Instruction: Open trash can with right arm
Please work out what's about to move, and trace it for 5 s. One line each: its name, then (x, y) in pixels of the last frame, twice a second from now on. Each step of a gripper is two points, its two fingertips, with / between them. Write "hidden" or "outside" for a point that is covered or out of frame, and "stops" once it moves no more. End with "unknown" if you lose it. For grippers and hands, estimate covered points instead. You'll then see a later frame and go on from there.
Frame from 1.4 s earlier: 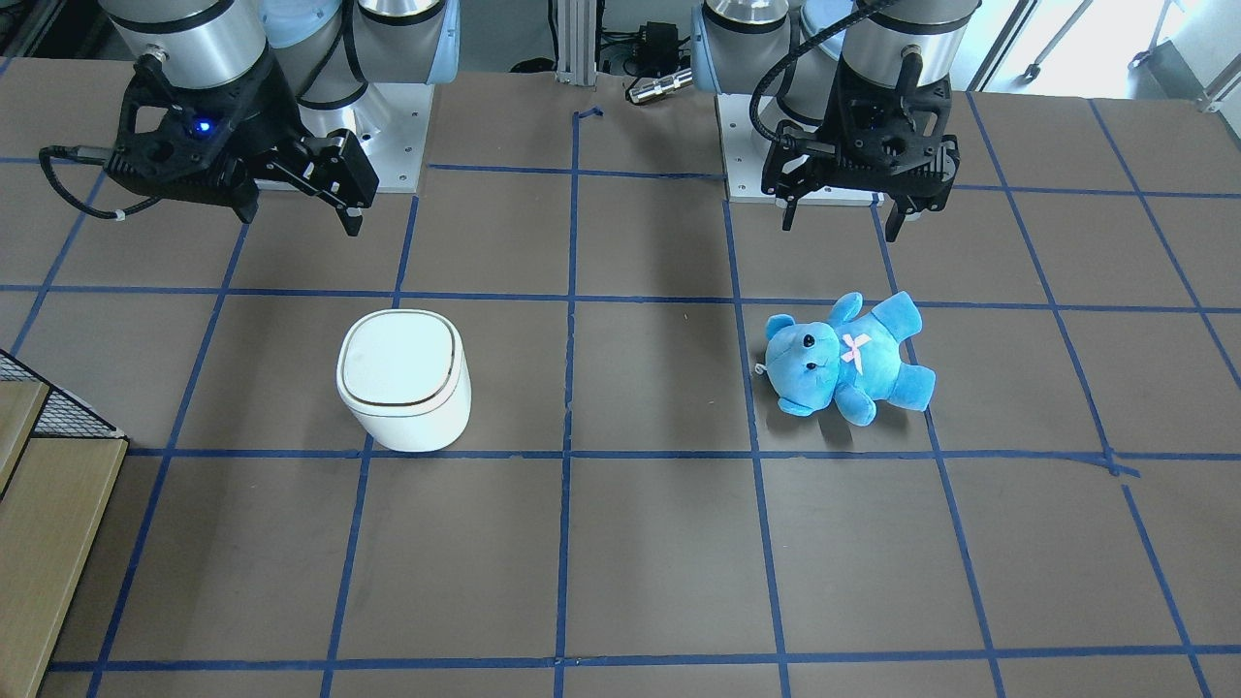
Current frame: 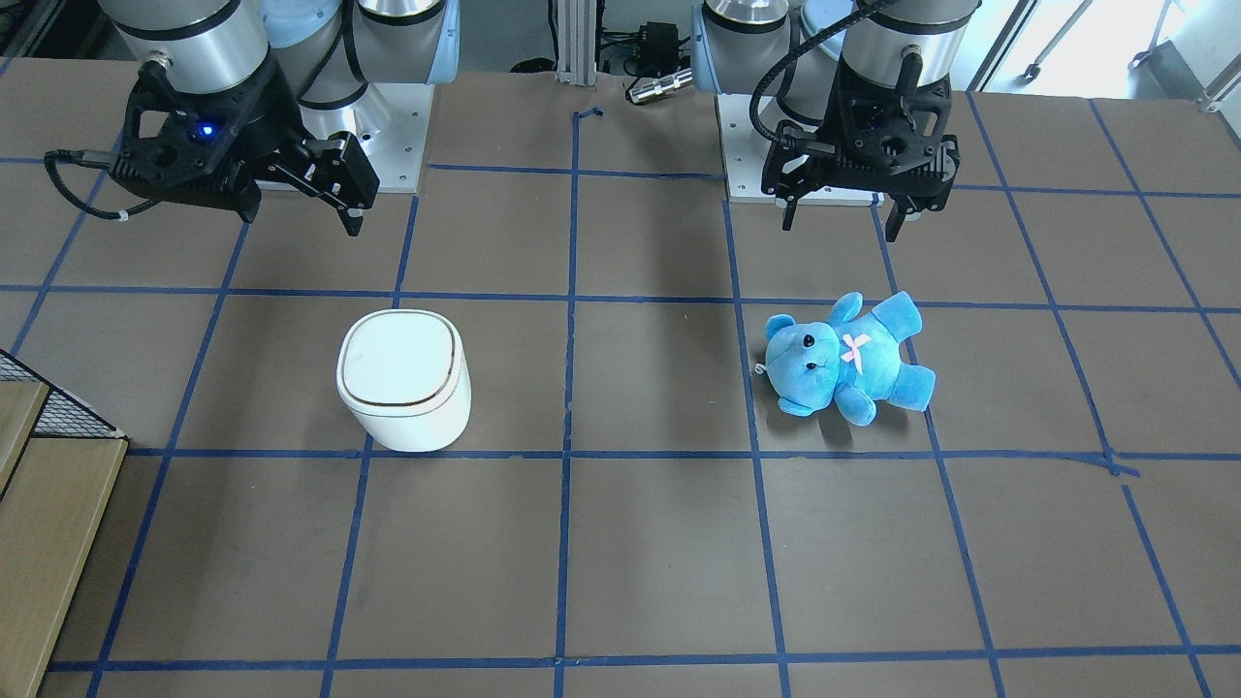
robot's right gripper: (353, 228)/(258, 213) (353, 228)/(257, 213) (354, 227)/(259, 212) (354, 227)/(259, 211) (354, 227)/(259, 211) (351, 229)/(258, 214) (348, 231)/(259, 216) (339, 244)/(274, 233) (318, 254)/(313, 253) (331, 283)/(330, 283) (348, 301)/(348, 301)

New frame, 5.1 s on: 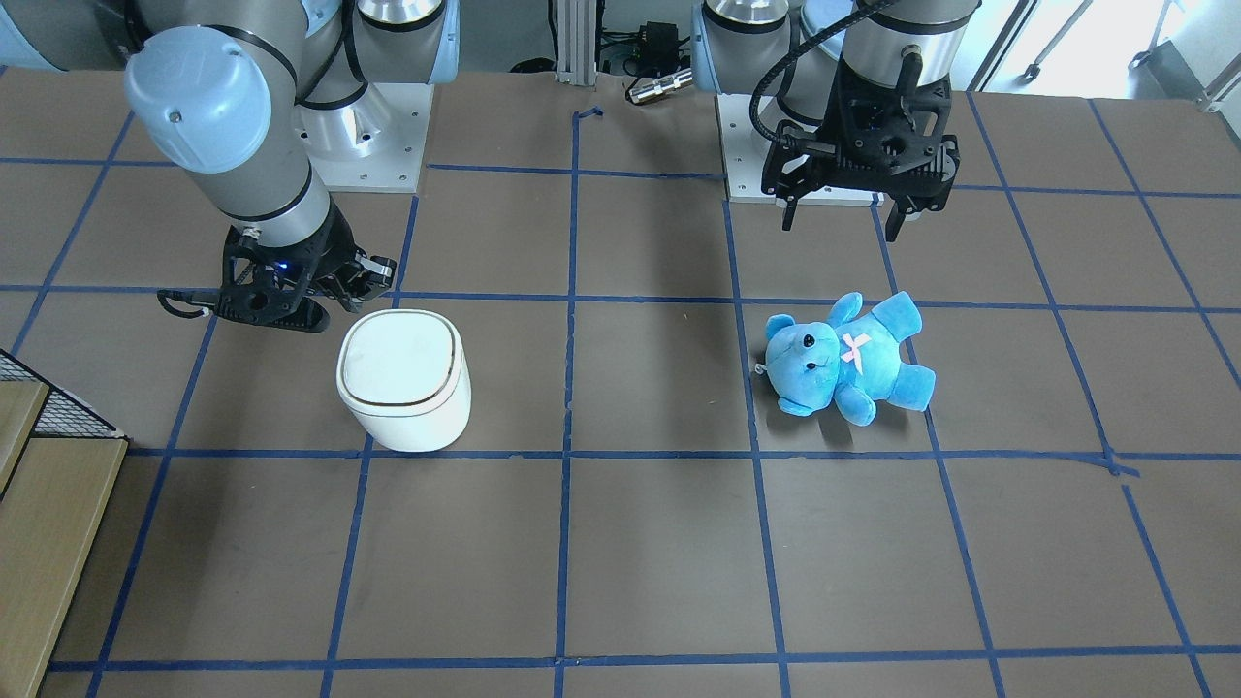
robot's right gripper: (351, 302)/(351, 302) (360, 312)/(359, 312) (361, 324)/(361, 323) (363, 333)/(363, 333) (362, 334)/(362, 334) (352, 332)/(352, 331) (357, 319)/(333, 316) (366, 282)/(280, 272) (370, 246)/(279, 235) (374, 226)/(284, 214) (374, 224)/(285, 213)

